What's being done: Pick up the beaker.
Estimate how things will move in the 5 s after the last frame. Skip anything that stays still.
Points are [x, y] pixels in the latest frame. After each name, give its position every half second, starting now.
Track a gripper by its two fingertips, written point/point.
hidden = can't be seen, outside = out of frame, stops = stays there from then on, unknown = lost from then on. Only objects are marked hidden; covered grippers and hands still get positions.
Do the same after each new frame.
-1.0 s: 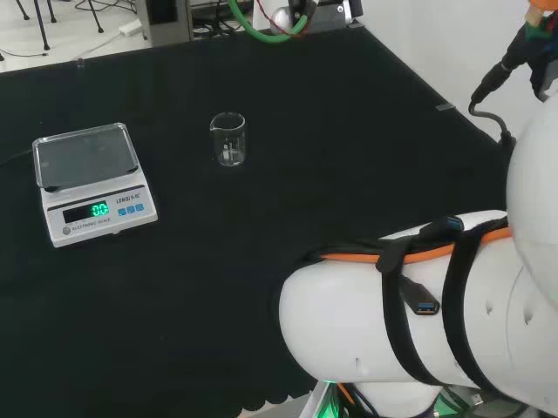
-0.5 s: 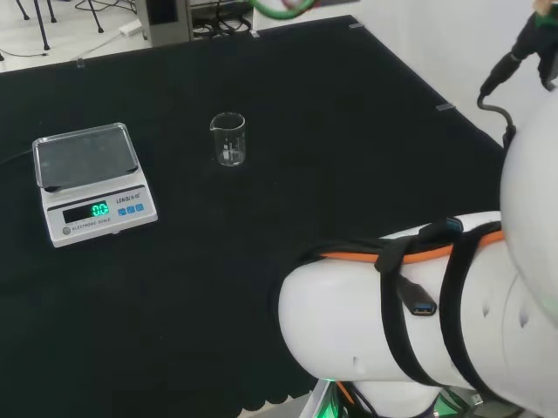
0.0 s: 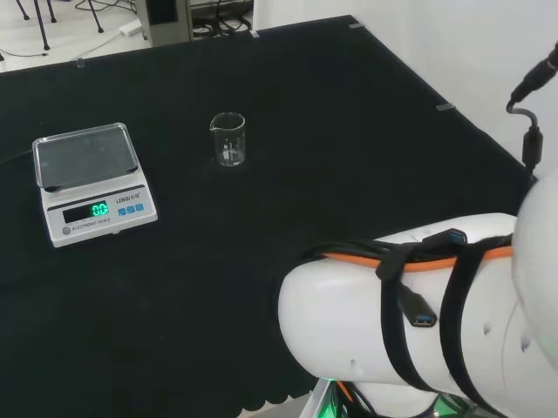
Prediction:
robot gripper: outside outside [230, 13]/[295, 5] [230, 39]/[296, 26] [227, 56]/[286, 39] [209, 90]/[268, 71] [197, 115]/[259, 99] [191, 136]/[251, 120] [195, 148]/[250, 130] [205, 154]/[251, 136] [215, 155]/[251, 140]

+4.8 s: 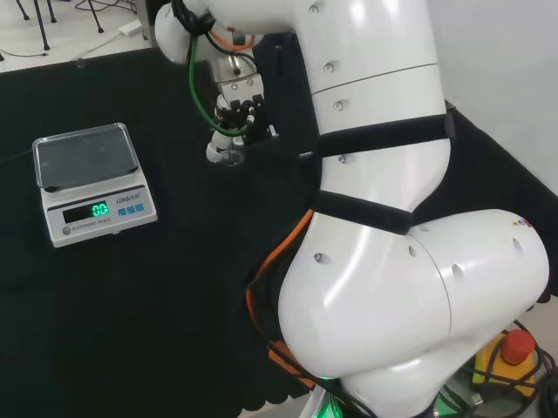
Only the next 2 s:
clear glass beaker: [229, 139] [236, 143] [242, 144] [245, 140] [244, 138]
robot gripper: [214, 157]/[249, 139] [217, 153]/[254, 142] [221, 148]/[257, 141] [222, 142]/[258, 138] [221, 138]/[257, 135]

